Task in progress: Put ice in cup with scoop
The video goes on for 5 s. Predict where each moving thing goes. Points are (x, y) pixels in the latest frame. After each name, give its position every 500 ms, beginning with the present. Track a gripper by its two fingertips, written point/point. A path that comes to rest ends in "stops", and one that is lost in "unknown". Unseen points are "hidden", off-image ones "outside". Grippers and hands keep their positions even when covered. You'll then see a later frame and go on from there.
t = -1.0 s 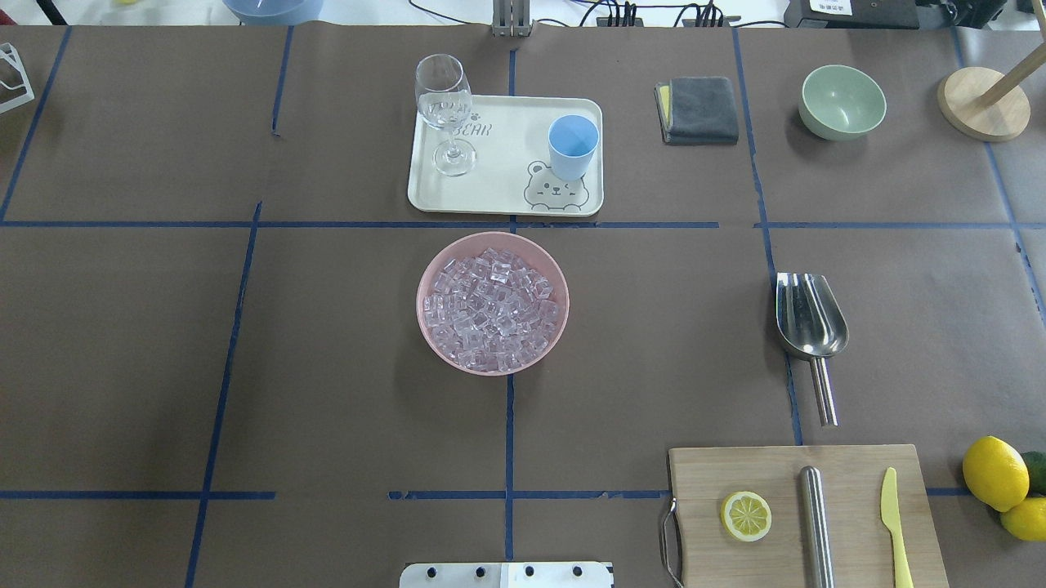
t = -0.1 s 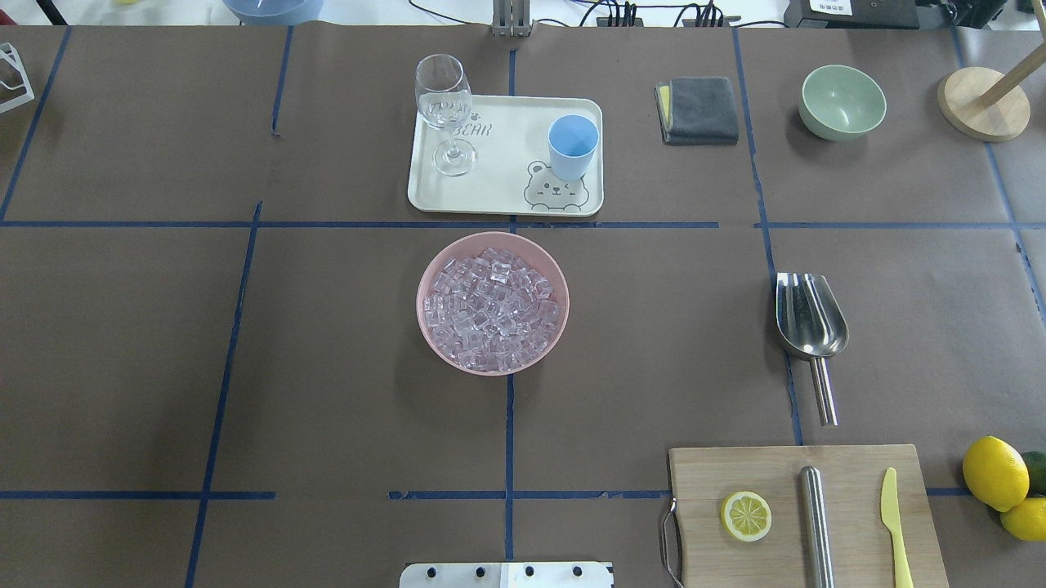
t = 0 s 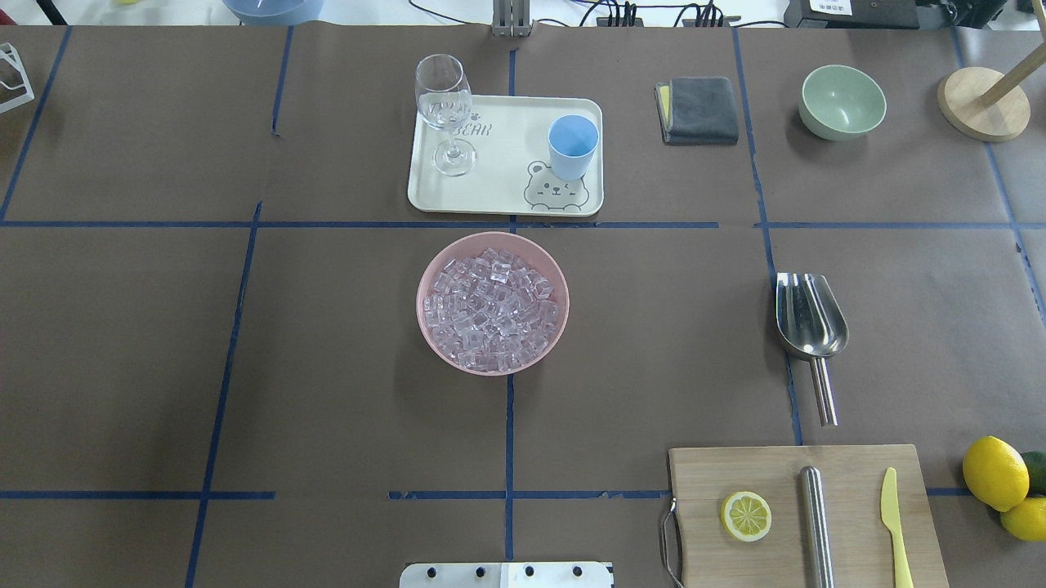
robot's left gripper: outside outside outside outside outside outside (140, 180)/(149, 239) (271, 244)/(268, 302) (365, 293)/(361, 353) (412, 297)/(414, 356) (419, 296)/(422, 355)
robot's right gripper: outside outside outside outside outside outside outside outside outside outside (1044, 256)/outside

